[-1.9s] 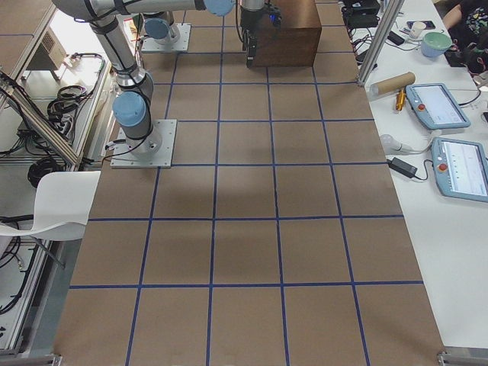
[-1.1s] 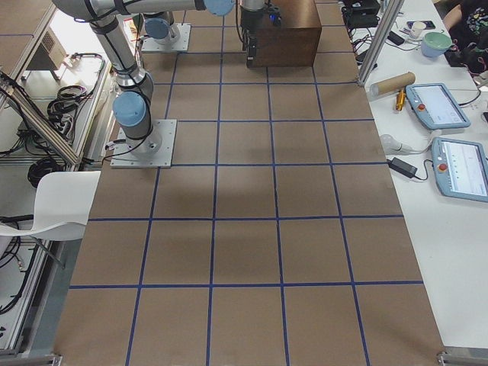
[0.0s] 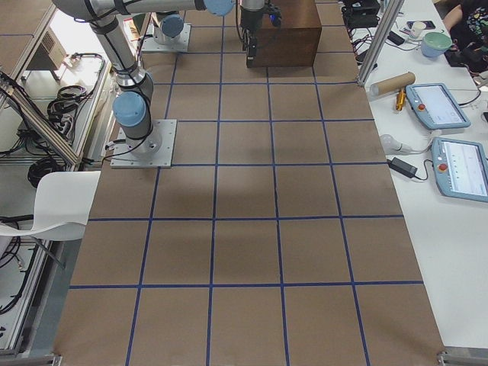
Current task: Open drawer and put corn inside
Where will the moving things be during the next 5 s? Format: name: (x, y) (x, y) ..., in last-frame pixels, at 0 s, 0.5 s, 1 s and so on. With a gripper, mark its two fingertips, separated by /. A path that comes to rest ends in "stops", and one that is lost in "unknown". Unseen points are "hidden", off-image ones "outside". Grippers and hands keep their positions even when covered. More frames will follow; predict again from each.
robot's left gripper: outside outside outside outside (272, 1)/(273, 5) (272, 5)/(273, 8) (273, 8)/(274, 11) stops

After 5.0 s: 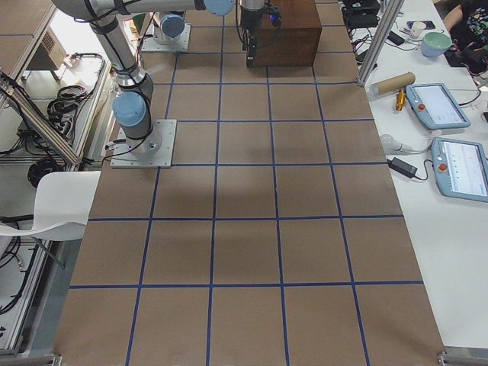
robot's left gripper: (272, 10)/(273, 13) (271, 8)/(272, 12) (270, 7)/(272, 10) (269, 5)/(271, 8) (267, 3)/(270, 6) outside/(269, 3) outside/(269, 1) outside outside outside outside/(264, 1)

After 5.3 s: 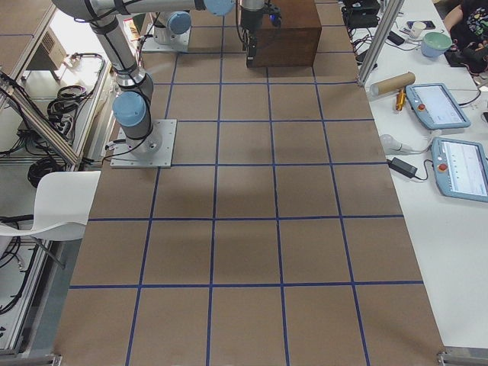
robot's left gripper: outside/(263, 5) (262, 1)/(261, 8) (262, 4)/(261, 11) (262, 6)/(261, 11) (261, 9)/(261, 9) (261, 8)/(261, 9) outside outside outside outside outside

